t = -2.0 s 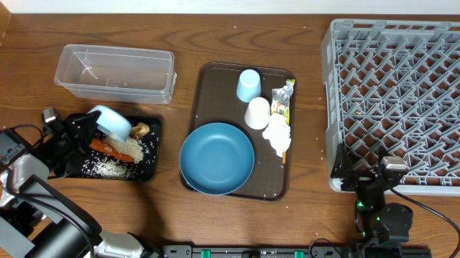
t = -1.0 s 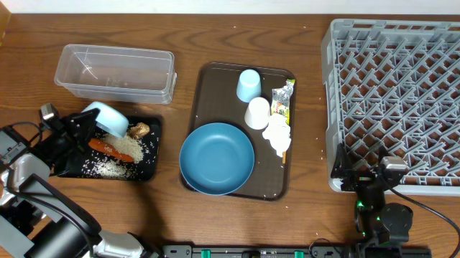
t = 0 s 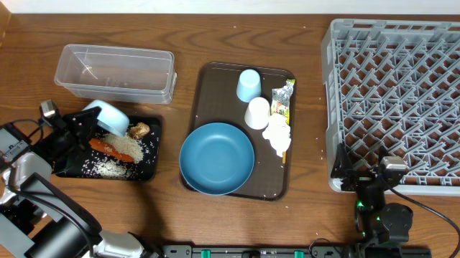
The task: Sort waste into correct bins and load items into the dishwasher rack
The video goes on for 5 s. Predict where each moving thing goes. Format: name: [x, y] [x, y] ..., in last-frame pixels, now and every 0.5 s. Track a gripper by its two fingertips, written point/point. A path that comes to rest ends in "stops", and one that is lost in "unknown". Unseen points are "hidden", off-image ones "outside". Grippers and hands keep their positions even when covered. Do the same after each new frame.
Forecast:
light blue bowl: [108, 118] [111, 115] [114, 98] [160, 108] [199, 94] [207, 96] [215, 98] [220, 100] stops
robot's left gripper: [100, 109]/[100, 109] [102, 106]/[101, 106] [115, 90]/[115, 90] [165, 94]/[165, 94] [212, 88]/[213, 88] [227, 91]/[228, 91] [224, 95]/[231, 95] [214, 90]/[230, 90] [186, 100]/[223, 100] [125, 127]/[160, 109] [129, 139]/[164, 122]

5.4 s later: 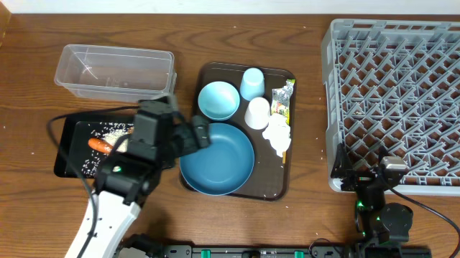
robot's left gripper: [178, 132]/[211, 123] [215, 141]/[251, 140] [123, 140]/[160, 121] [101, 146]/[136, 123] [72, 153]/[100, 121] [64, 166]/[85, 130] stops
robot's right gripper: [341, 145]/[377, 147] [341, 145]/[377, 147] [341, 145]/[377, 147] [332, 147]/[346, 142] [325, 150]/[343, 137] [246, 129]/[274, 109] [187, 163]/[213, 136] [177, 194]/[197, 167] [188, 188]/[199, 174] [193, 182]/[195, 179] [193, 175]/[193, 175]

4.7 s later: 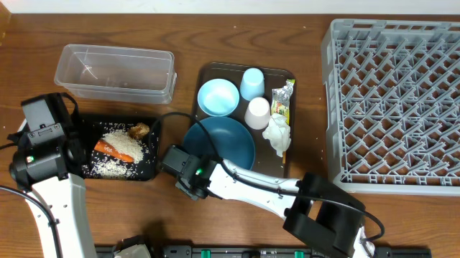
dark blue plate: [218, 151] [208, 153] [283, 102] [357, 52] [370, 40] [367, 37] [378, 53] [389, 68] [389, 72] stops
robot's right gripper: [194, 177]/[194, 177] [181, 177]/[181, 177] [220, 116]/[220, 116] [348, 50]/[348, 50] [372, 32]/[372, 32] [372, 41]/[372, 41] [398, 42]/[399, 43] [434, 38]/[447, 50] [401, 28]/[428, 37] [237, 66]/[267, 52] [204, 116]/[225, 95]

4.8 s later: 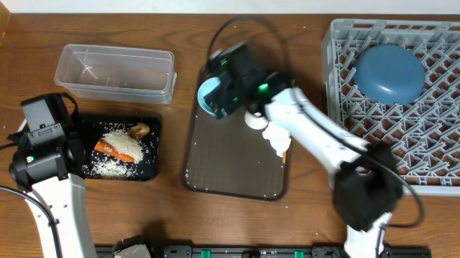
light blue bowl: [218, 96] [218, 96] [219, 97] [222, 103] hidden hidden [410, 45] [457, 52] [444, 42] [442, 45] [443, 53]
robot's right gripper: [208, 103]/[233, 83] [204, 116]/[223, 96] [202, 126]/[216, 108] [210, 125]/[214, 119] [203, 115]/[203, 115] [266, 54]/[266, 54] [437, 39]/[437, 39] outside [436, 28]/[436, 28] [443, 29]/[443, 29] [441, 41]/[441, 41]

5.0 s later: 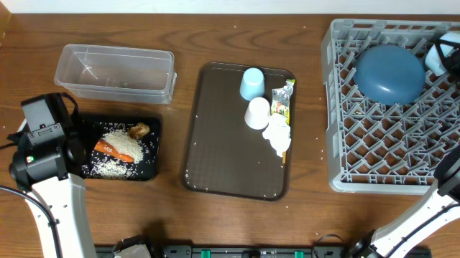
robot's right gripper: [441, 41]/[441, 41] [458, 46]/[459, 51] outside [427, 24]/[449, 31] [420, 45]/[441, 49] [423, 47]/[438, 50] [425, 52]/[428, 52] [440, 38]/[440, 38] outside [444, 36]/[444, 36] [445, 40]/[445, 40]

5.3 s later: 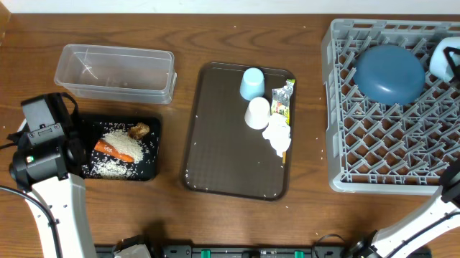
light blue bowl: [447, 59] [443, 51] [443, 52] [453, 61] [452, 69] [450, 77] stops
robot's right gripper: [449, 48]/[449, 48] [458, 33]/[458, 33] [448, 45]/[448, 45] outside outside outside [350, 30]/[374, 39] [243, 92]/[272, 86] [243, 105]/[273, 98] [247, 111]/[269, 106] [250, 112]/[268, 108]

